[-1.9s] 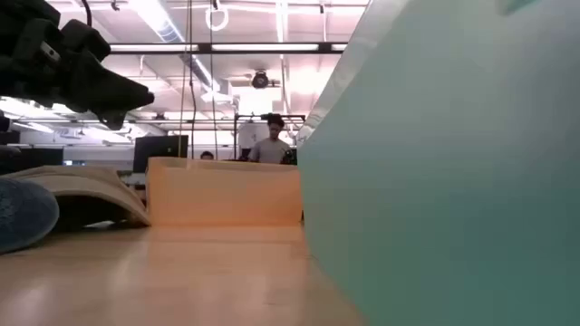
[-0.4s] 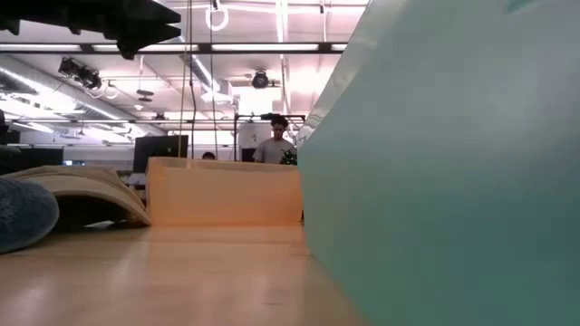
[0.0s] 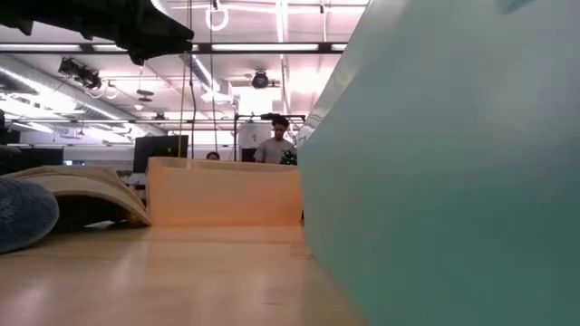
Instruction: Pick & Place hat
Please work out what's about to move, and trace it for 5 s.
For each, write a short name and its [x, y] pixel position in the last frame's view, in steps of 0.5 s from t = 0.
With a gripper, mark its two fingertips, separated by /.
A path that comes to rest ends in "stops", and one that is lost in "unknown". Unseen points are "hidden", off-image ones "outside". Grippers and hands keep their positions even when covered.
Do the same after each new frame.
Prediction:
brown baseball cap: hidden hidden hidden [301, 122] [293, 123] [276, 123] [254, 123] [239, 130] [245, 167] [249, 197] [249, 197]
orange plastic bin: [227, 193] [227, 193] [227, 193] [227, 193] [227, 193] [227, 193] [227, 193] [228, 193] [234, 193] [239, 193] [239, 193]
robot's left gripper: [194, 46]/[194, 36] [199, 58]/[200, 50] [200, 63]/[201, 54] [225, 51]/[224, 43] [288, 76]/[290, 74] [301, 119]/[301, 120] [286, 118]/[286, 118] [213, 110]/[213, 110] [215, 157]/[215, 157] [218, 182]/[217, 185] [192, 131]/[184, 136]
robot's right gripper: [414, 163]/[422, 162] [426, 192]/[430, 191] [413, 151]/[413, 151] [357, 102]/[357, 102] [326, 106]/[326, 106] [325, 102]/[325, 102] [334, 112]/[332, 109] [348, 124]/[345, 118] stops

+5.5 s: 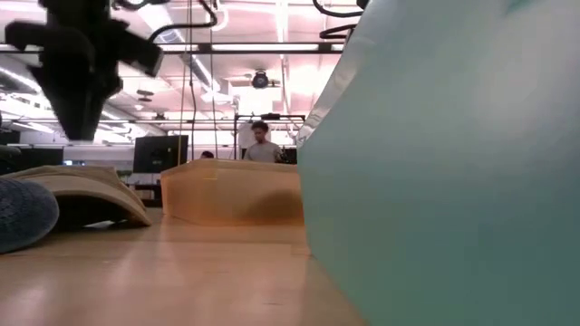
beige baseball cap: [71, 197] [76, 199] [80, 201] [75, 178] [129, 114] [216, 97] [235, 152] [234, 176] stops
robot's left gripper: [88, 144]/[75, 144] [89, 178]/[78, 177] [90, 201]/[86, 201] [84, 170]/[84, 170] [146, 76]/[146, 76] [222, 73]/[222, 73] [244, 129]/[245, 130] [247, 160]/[249, 162] [252, 163]/[256, 166] [248, 152]/[252, 157] [238, 85]/[242, 83]
robot's right gripper: [351, 127]/[349, 121] [351, 127]/[348, 121] [351, 127]/[348, 121] [351, 127]/[348, 121] [351, 127]/[349, 121] [349, 125]/[347, 120] [348, 124]/[346, 119] [348, 125]/[346, 120] [349, 125]/[347, 120] [349, 126]/[348, 121] [339, 124]/[339, 120]

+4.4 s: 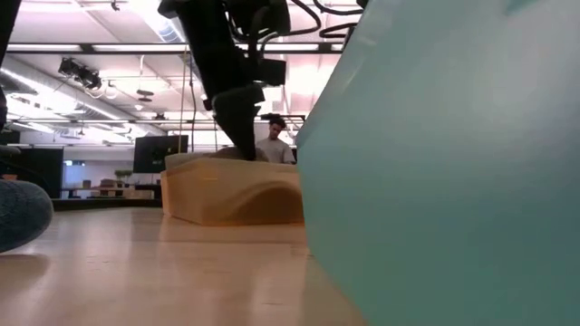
tan baseball cap: hidden hidden hidden hidden hidden hidden hidden [255, 108] [243, 128] [232, 149] [232, 149]
robot's left gripper: [249, 155]/[252, 160] [240, 100]/[243, 100] [231, 66]/[237, 64] [229, 75]/[235, 74] [224, 78]/[230, 77] [218, 81]/[225, 81] [219, 77]/[226, 77] [211, 48]/[219, 43] [203, 49]/[210, 45] stops
robot's right gripper: [349, 125]/[347, 120] [345, 125]/[343, 121] [330, 127]/[333, 130] [332, 184]/[335, 180] [336, 186]/[336, 186] [344, 158]/[344, 158] [321, 83]/[321, 83] [251, 82]/[251, 82] [259, 128]/[259, 128] [267, 139]/[266, 136] [269, 128]/[267, 121]

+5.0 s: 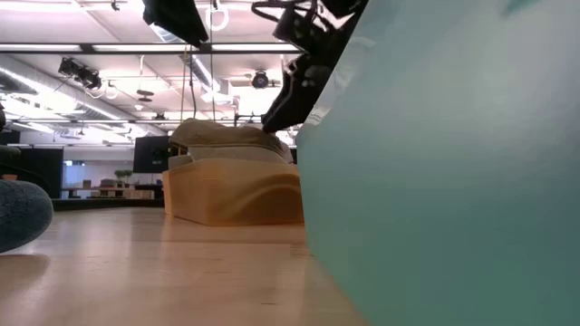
black cap: hidden hidden hidden hidden hidden hidden [349, 43] [392, 33] hidden [535, 95] [515, 114]
robot's right gripper: [269, 128]/[267, 121] [337, 83]/[335, 89] [404, 93]/[405, 107] [427, 138]/[429, 150] [430, 167]/[431, 177] [424, 153]/[424, 154] [394, 42]/[394, 43] outside outside outside outside

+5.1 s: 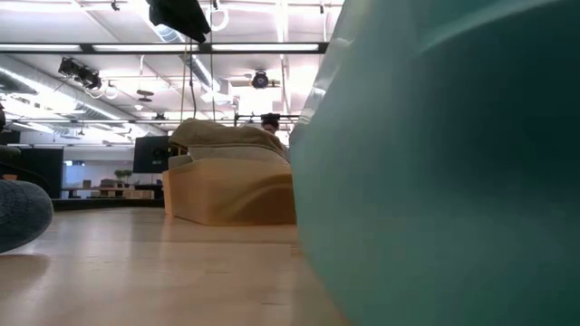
black cap: [512, 118] [512, 118] [512, 118] [510, 125] [495, 178] stops
blue denim cap: [7, 216] [7, 216] [7, 216] [7, 216] [7, 216] [7, 216] [7, 216] [7, 216] [7, 216] [7, 218] [44, 147]
robot's left gripper: [206, 42]/[210, 33] [205, 42]/[210, 32] [205, 42]/[210, 32] [205, 42]/[210, 33] [205, 42]/[209, 33] [192, 6]/outside [82, 0]/outside outside outside outside outside
robot's right gripper: outside outside outside [425, 84]/[424, 84] [486, 110]/[486, 110] outside outside [365, 18]/[357, 25] [373, 17]/[346, 30] [374, 17]/[345, 29] outside

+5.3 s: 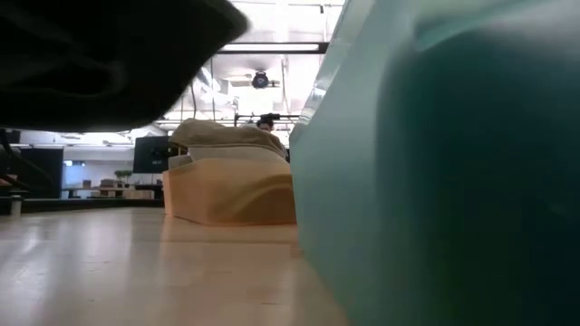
black cap: [494, 181] [494, 181] [494, 181] [494, 181] [497, 181] [505, 181] [513, 181] [517, 181] hidden hidden hidden
blue denim cap: [91, 56] [193, 72] [260, 74] [264, 59] [281, 56] [349, 59] [417, 62] hidden [417, 59] [412, 59] [408, 59]
robot's left gripper: [58, 11]/[58, 10] [267, 47]/[266, 47] [276, 62]/[275, 62] [310, 23]/[309, 24] [319, 26]/[317, 26] [329, 30]/[320, 34] [307, 25]/[300, 32] [302, 34]/[295, 41] stops
robot's right gripper: outside outside [390, 30]/[354, 27] [408, 26]/[370, 15] [408, 5]/[404, 4] [448, 6]/[447, 6] outside outside outside outside outside

